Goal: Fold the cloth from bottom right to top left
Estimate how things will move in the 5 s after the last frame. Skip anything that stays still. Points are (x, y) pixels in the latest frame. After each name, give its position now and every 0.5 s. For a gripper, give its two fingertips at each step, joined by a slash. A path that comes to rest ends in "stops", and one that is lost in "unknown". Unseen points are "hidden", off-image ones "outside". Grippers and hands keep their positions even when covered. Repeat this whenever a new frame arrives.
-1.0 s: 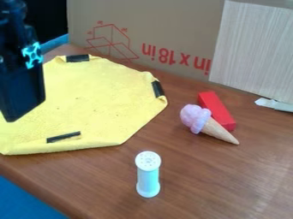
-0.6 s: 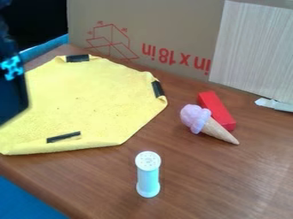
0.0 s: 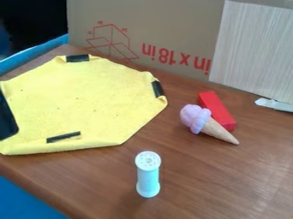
yellow cloth: (75, 104) (75, 104) (75, 104) (75, 104) (75, 104) (75, 104) (75, 102) (75, 100) (78, 94) (79, 87) (81, 77)
black robot gripper: (0, 144)/(11, 133) (29, 138)/(36, 104) (40, 138)/(47, 107) (45, 142)/(53, 113) (48, 147)/(55, 120) (53, 149)/(59, 127) (56, 140)/(61, 130) (57, 127)/(61, 122) (62, 94)/(65, 90) (67, 68)/(70, 64) (72, 51)/(75, 47)

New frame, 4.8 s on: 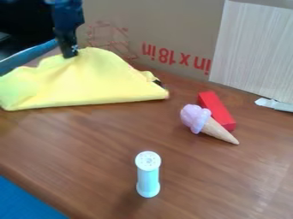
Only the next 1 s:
yellow cloth: (79, 82) (84, 72) (83, 76)
black robot gripper: (70, 57)/(73, 54) (75, 46)/(77, 42) (77, 52)/(74, 48)

